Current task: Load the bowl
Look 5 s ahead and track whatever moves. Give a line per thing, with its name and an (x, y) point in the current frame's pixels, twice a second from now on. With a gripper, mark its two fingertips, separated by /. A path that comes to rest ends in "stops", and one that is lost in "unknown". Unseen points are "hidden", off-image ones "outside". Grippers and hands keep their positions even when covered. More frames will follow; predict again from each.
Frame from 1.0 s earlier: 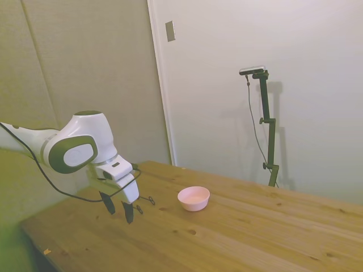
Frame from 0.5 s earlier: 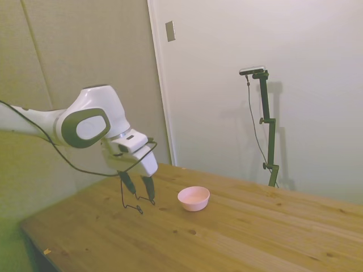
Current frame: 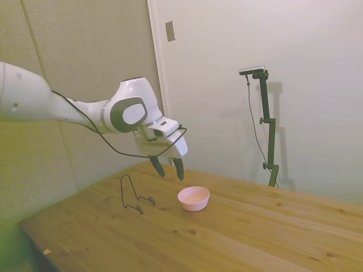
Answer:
pink bowl: (193, 198) (193, 198) (193, 198) (194, 199) (195, 199) (195, 199) (173, 189) (154, 184) (141, 185) (137, 186) (136, 189)
gripper: (181, 178)/(164, 175) (189, 184)/(174, 180) (194, 195)/(180, 192) (194, 199)/(180, 195) (191, 201)/(182, 199) (187, 200)/(185, 199) (179, 184)/(179, 184) (146, 179)/(146, 179) (130, 176)/(130, 176) (128, 177)/(128, 177) (126, 179)/(126, 179)

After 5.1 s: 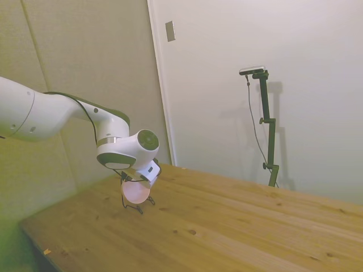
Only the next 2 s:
gripper: (126, 180)/(126, 180) (127, 183)/(127, 183) (127, 184)/(127, 184) (129, 184)/(125, 180) (134, 188)/(122, 178)

